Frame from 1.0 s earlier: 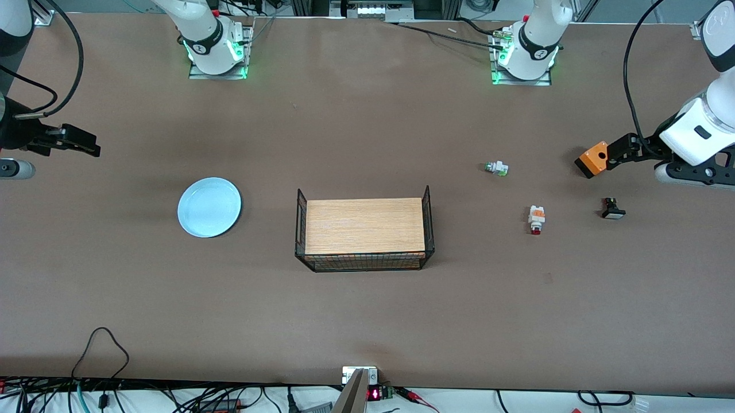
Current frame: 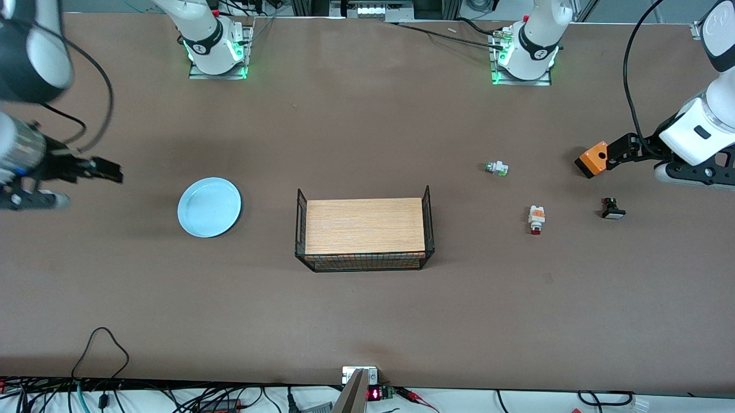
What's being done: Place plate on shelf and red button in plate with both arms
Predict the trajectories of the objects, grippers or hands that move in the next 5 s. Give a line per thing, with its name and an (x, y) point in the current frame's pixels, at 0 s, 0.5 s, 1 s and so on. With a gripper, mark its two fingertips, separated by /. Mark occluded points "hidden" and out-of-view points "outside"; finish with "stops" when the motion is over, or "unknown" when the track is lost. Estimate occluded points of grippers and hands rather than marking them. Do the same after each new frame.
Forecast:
light blue plate: (209, 206) (209, 206) (209, 206) (208, 205) (204, 195) (202, 186) (238, 187) (321, 192) (353, 205) (355, 209) (357, 214)
robot's left gripper: (609, 166)/(654, 171) (609, 166)/(654, 171) (609, 166)/(654, 171) (609, 166)/(654, 171) (609, 166)/(654, 171) (609, 166)/(654, 171) (609, 166)/(654, 171) (609, 166)/(654, 171) (608, 166)/(652, 171) (581, 166)/(619, 170) (542, 208)/(574, 214)
robot's right gripper: (79, 180)/(120, 180) (134, 209)/(168, 209) (162, 202)/(191, 203) (178, 198)/(186, 198) (172, 193)/(173, 193) (167, 178)/(168, 178) (199, 171)/(200, 171) (287, 172)/(288, 172) (322, 184)/(323, 185) (329, 197)/(330, 198) (333, 199)/(334, 199)

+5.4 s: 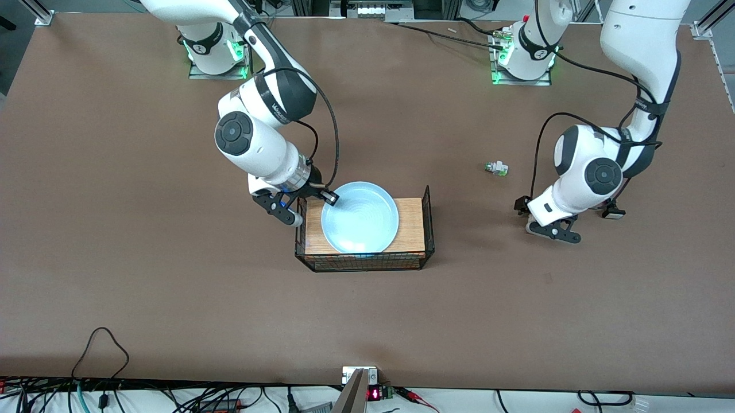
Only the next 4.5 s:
red button with white body: hidden hidden hidden hidden (440, 208) (377, 215) hidden hidden hidden (370, 216)
robot's left gripper: (521, 212)/(551, 220) (519, 213)/(543, 219) (526, 218)/(539, 222) (490, 203)/(505, 207) (426, 195)/(441, 198) (364, 208)/(379, 209) (361, 209)/(378, 211) (371, 203)/(408, 205) (503, 168)/(550, 173) (605, 162)/(653, 172)
robot's right gripper: (330, 199)/(331, 200) (303, 188)/(322, 201) (204, 179)/(240, 191) (96, 185)/(136, 187) (57, 168)/(100, 169) (57, 150)/(99, 150) (59, 147)/(102, 147) (60, 146)/(103, 146) (60, 141)/(103, 142) (63, 135)/(105, 136)

